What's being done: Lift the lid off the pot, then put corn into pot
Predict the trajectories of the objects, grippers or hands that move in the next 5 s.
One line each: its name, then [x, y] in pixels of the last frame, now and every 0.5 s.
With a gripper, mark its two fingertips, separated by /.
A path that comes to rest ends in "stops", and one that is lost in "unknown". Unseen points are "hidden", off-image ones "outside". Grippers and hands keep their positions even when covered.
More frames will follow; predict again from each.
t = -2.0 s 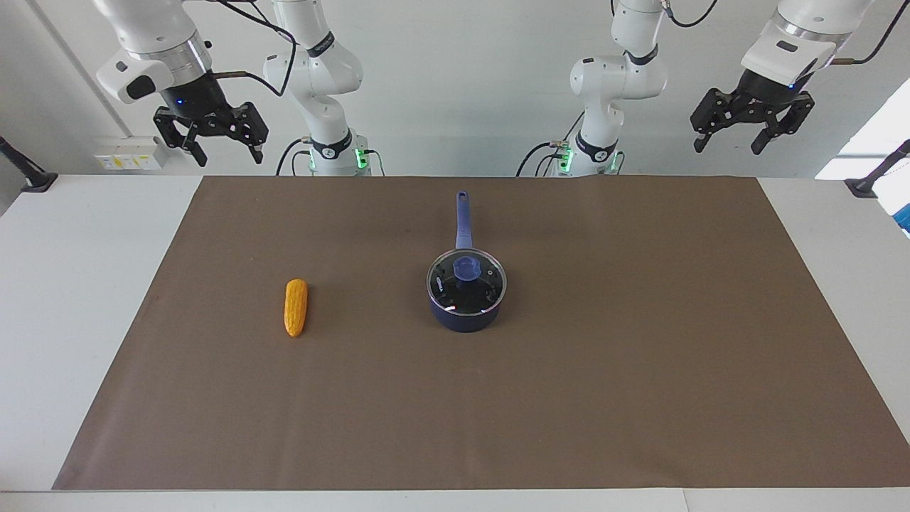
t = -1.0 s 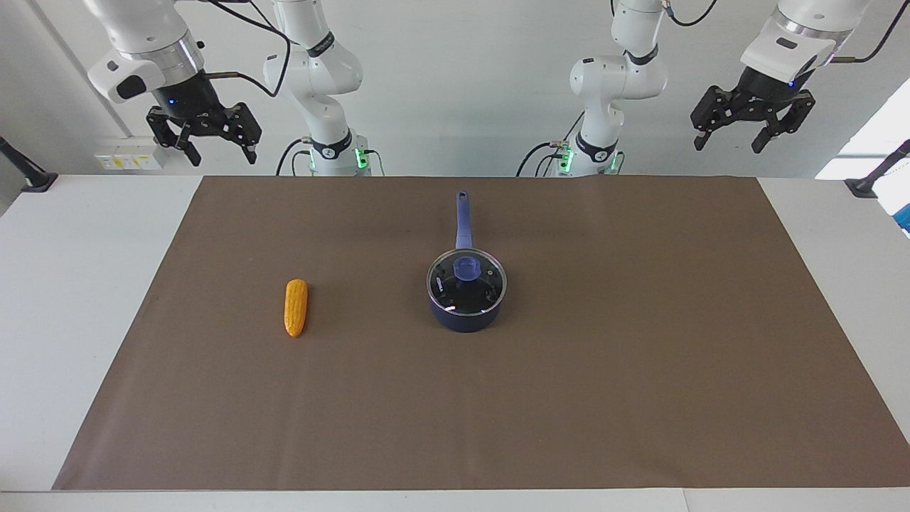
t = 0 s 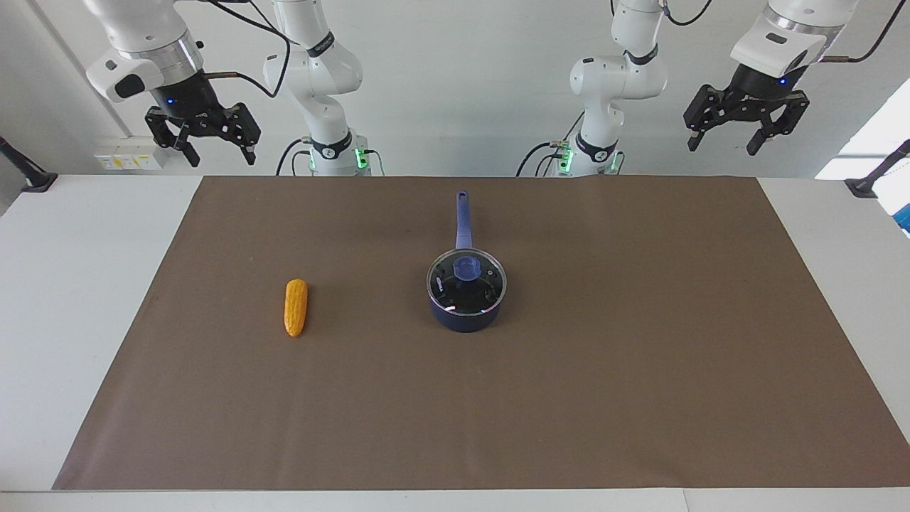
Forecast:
yellow corn cob: [296, 307] [296, 307] [296, 307] [296, 307] [296, 307] [296, 307] [296, 307] [296, 307] [291, 307] [278, 299] [297, 281]
glass lid with blue knob: [466, 280] [466, 280] [466, 280] [466, 280] [466, 280] [466, 280] [466, 280] [466, 280] [468, 280] [471, 277] [502, 271]
robot's left gripper: [695, 147]/[751, 151] [669, 153]/[726, 160] [632, 173]/[687, 181] [559, 209]/[609, 216] [481, 241]/[526, 245] [455, 268]/[497, 269] [439, 272]/[479, 272] [445, 273]/[480, 271] [454, 274]/[475, 273] [458, 266]/[480, 264] [512, 260]/[535, 260]
robot's right gripper: [198, 163]/[250, 161] [202, 163]/[254, 161] [202, 163]/[254, 161] [201, 165]/[253, 164] [223, 217]/[270, 216] [258, 287]/[301, 285] [273, 308]/[313, 306] [280, 316]/[311, 314] [283, 315]/[300, 313] [262, 295]/[281, 293] [331, 278]/[350, 277]

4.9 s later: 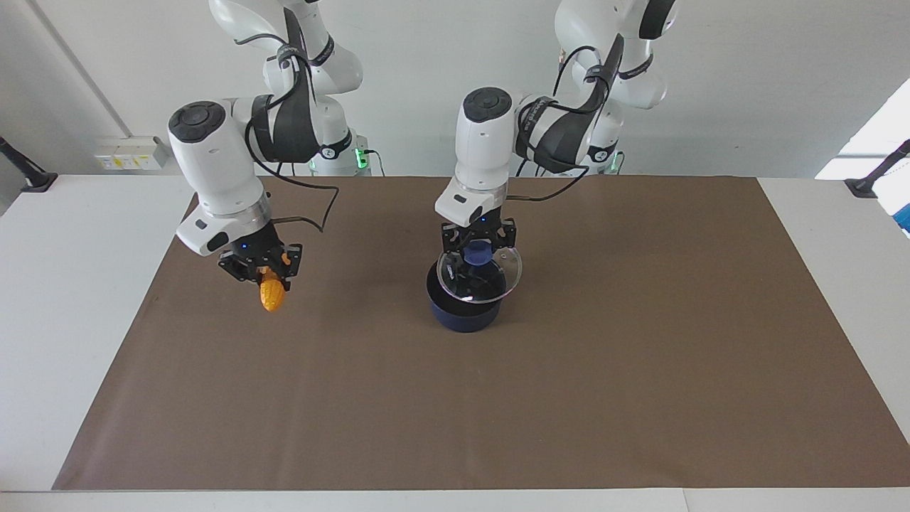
yellow corn cob: [273, 284] [397, 268] [433, 266] [459, 278] [466, 286] [465, 289] stops
glass lid with blue knob: [479, 269] [597, 281] [633, 286] [670, 301] [681, 309] stops
robot's left gripper: [496, 259]/[520, 258] [583, 272]/[606, 273] [643, 282]/[665, 284] [675, 299]/[695, 302] [671, 301]/[692, 305] [675, 297]/[713, 305] [714, 281]/[762, 290] [732, 202]/[790, 209] [726, 173]/[782, 181] [720, 166]/[776, 174] [712, 161]/[769, 171]
robot's right gripper: [309, 282]/[328, 280] [391, 272]/[410, 272] [446, 272]/[463, 272] [458, 287]/[475, 287] [458, 290]/[474, 289] [457, 291]/[473, 291] [452, 291]/[478, 290] [441, 282]/[482, 281] [381, 257]/[427, 257] [299, 226]/[349, 223] [259, 201]/[309, 200]

